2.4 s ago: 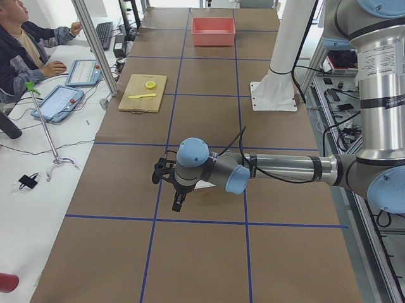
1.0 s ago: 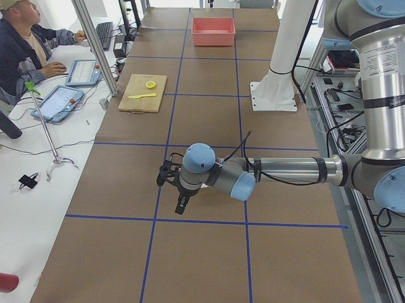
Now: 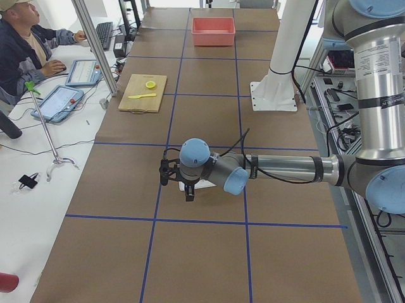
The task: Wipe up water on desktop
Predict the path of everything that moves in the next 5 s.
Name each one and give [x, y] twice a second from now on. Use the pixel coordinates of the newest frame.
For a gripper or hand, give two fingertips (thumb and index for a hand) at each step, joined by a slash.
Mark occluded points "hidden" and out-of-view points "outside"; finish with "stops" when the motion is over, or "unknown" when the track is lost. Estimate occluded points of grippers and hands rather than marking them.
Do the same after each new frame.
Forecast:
dark grey cloth: hidden hidden [200, 172] [201, 169] [202, 167] [202, 168] [202, 169] [203, 171] [203, 172] [203, 171] [201, 156]
left gripper: [190, 201]/[190, 197] [197, 188]/[197, 183] [202, 177]/[202, 172] [203, 173]/[203, 168] [204, 169]/[204, 165] [204, 170]/[204, 165] [204, 171]/[204, 167] [204, 173]/[204, 169] [204, 174]/[204, 170] [204, 173]/[204, 170] [202, 157]/[202, 155]
hand on the left: [61, 63]/[66, 67] [59, 63]/[64, 67] [57, 63]/[61, 66] [52, 60]/[56, 63] [47, 58]/[50, 59] [42, 58]/[45, 60] [34, 55]/[37, 58] [14, 34]/[18, 38] [9, 29]/[15, 33] [25, 39]/[31, 43] outside
hand on the right: [82, 37]/[87, 35] [82, 39]/[86, 37] [78, 39]/[83, 38] [69, 35]/[74, 34] [60, 31]/[65, 31] [53, 30]/[58, 32] [46, 29]/[49, 32] [30, 24]/[33, 28] [28, 18]/[31, 23] [48, 16]/[52, 19] [67, 18]/[72, 18]

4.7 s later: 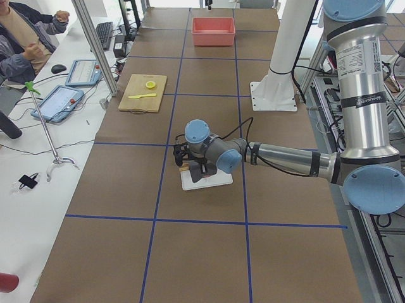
dark grey cloth: [203, 170] [199, 144] [194, 117] [189, 90] [192, 66] [193, 61] [193, 60] [193, 59] [194, 58] stops
left gripper: [204, 172]/[204, 170] [199, 145]/[199, 142] [194, 117]/[194, 115] [190, 89]/[190, 87] [191, 64]/[191, 62] [192, 59]/[192, 57] [192, 58]/[192, 56] [193, 57]/[193, 55] [193, 56]/[193, 54] stops
right gripper: [209, 10]/[209, 8] [203, 15]/[203, 13] [197, 20]/[197, 18] [191, 26]/[191, 23] [192, 34]/[192, 31] [196, 38]/[196, 35] [200, 41]/[200, 39] [203, 42]/[203, 40] [205, 42]/[205, 39] stops
hand on the right: [62, 16]/[68, 17] [71, 19]/[76, 18] [79, 22]/[85, 20] [88, 24]/[94, 21] stops

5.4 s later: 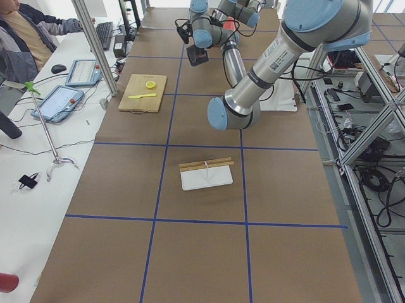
dark grey cloth: [197, 56] hidden hidden hidden [215, 75] [214, 65] [213, 53] [217, 71] [218, 73] [215, 60] [212, 46]
left gripper: [196, 54]/[196, 52] [189, 65]/[189, 62] [181, 82]/[181, 78] [171, 113]/[171, 109] [160, 143]/[161, 140] [156, 161]/[157, 157] [156, 168]/[158, 164] [156, 169]/[157, 164] [156, 170]/[158, 165] [158, 171]/[159, 167] [159, 173]/[160, 168]
right gripper: [206, 45]/[206, 43] [206, 47]/[206, 45] [208, 51]/[208, 50] [212, 60]/[212, 58] [216, 69]/[216, 67] [217, 63]/[217, 61] [215, 50]/[215, 48] [220, 68]/[220, 66] [220, 70]/[220, 68] [217, 56]/[217, 54] [214, 43]/[214, 41]
hand on the left: outside outside outside outside [52, 54]/[58, 57] [53, 55]/[59, 58] [50, 53]/[55, 55] [19, 29]/[19, 26] [4, 16]/[1, 11] outside outside

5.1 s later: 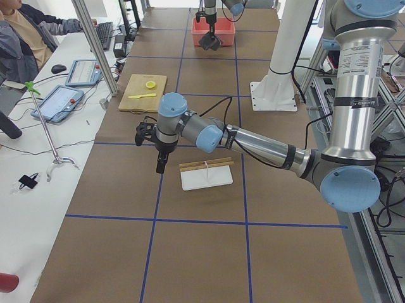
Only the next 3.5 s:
dark grey cloth: [211, 42] [212, 26] [213, 20] [214, 31] stops
left gripper: [159, 173]/[161, 169] [162, 179]/[163, 175] [168, 188]/[169, 183] [181, 200]/[181, 196] [191, 214]/[191, 209] [201, 227]/[201, 222] stops
right gripper: [213, 39]/[213, 37] [214, 23]/[214, 21] [215, 14]/[215, 12] [214, 17]/[214, 14] [210, 15]/[210, 13] [206, 14]/[206, 11] stops

